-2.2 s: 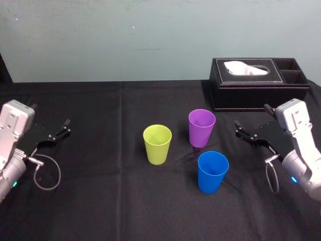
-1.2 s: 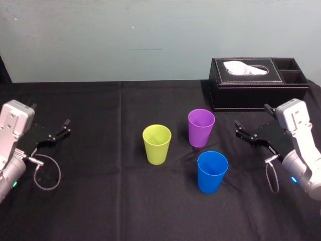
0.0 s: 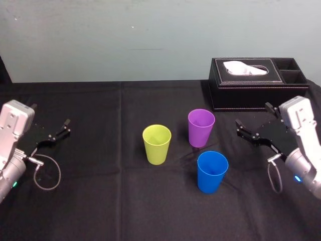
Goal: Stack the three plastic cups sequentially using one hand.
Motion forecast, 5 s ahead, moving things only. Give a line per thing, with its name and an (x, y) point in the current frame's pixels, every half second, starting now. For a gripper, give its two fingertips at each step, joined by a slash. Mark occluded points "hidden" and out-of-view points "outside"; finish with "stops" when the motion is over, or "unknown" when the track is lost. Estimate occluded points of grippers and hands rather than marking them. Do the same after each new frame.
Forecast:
robot's right gripper: (236, 118)/(264, 104) (245, 121)/(273, 103) (250, 137)/(274, 115) (244, 161)/(263, 136) (230, 186)/(246, 159) (224, 192)/(240, 166) (218, 191)/(233, 165) (212, 184)/(228, 160) (204, 181)/(221, 158) (198, 179)/(215, 157) (199, 179)/(215, 157)

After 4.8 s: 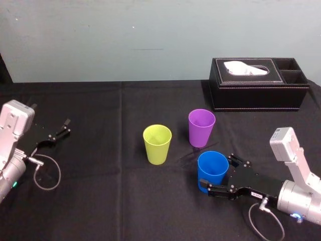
blue plastic cup: (212, 171) (211, 172) (211, 172) (214, 167) (225, 136) (221, 110) (215, 103) (209, 100) (207, 100) (206, 104) (204, 108)
robot's right gripper: (198, 179)/(215, 157) (200, 176)/(213, 159) (201, 176)/(213, 159) (203, 171)/(216, 155) (212, 138)/(228, 124) (209, 112)/(225, 98) (202, 104)/(219, 91) (197, 100)/(213, 88) (195, 100)/(212, 89) (194, 103)/(210, 91) (192, 107)/(208, 95)

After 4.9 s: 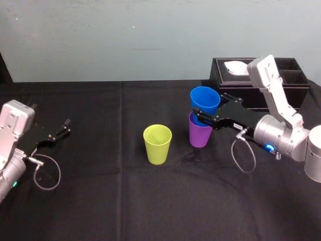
blue plastic cup: (204, 107) (203, 111) (202, 117) (202, 122) stops
robot's right gripper: (193, 106)/(209, 95) (191, 111)/(207, 100) (191, 113)/(207, 102) (189, 115)/(211, 99) (189, 113)/(211, 97) (194, 122)/(215, 102) (190, 151)/(209, 129) (176, 167)/(195, 146) (169, 166)/(189, 146) (163, 163)/(183, 144) (158, 159)/(178, 140)

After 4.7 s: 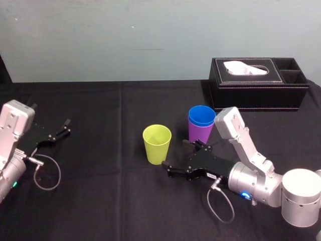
lime green plastic cup: (157, 144) (157, 144) (157, 144) (157, 144) (157, 144) (157, 144) (156, 144) (156, 143) (161, 137) (173, 124) (186, 109)
robot's right gripper: (161, 161)/(181, 142) (155, 156)/(175, 137) (152, 152)/(172, 133) (149, 151)/(169, 132) (145, 150)/(165, 131) (144, 150)/(164, 131) (146, 147)/(161, 133) (147, 147)/(161, 133) (150, 141)/(165, 128) (163, 127)/(180, 114) (175, 111)/(192, 98)

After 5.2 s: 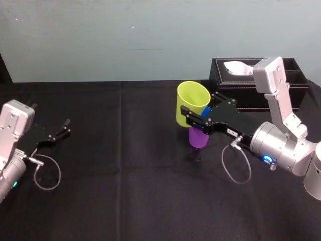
lime green plastic cup: (192, 103) (199, 99) (206, 97) (209, 97) (208, 99) (207, 101) (204, 104) (204, 106) (203, 111) (203, 116) (202, 120)
robot's right gripper: (180, 106)/(198, 93) (189, 100)/(207, 89) (196, 96)/(213, 86) (199, 97)/(216, 88) (198, 99)/(216, 90) (197, 102)/(214, 92) (193, 105)/(210, 95) (193, 105)/(211, 94) (191, 106)/(214, 93) (202, 104)/(226, 91) (233, 114)/(258, 104)

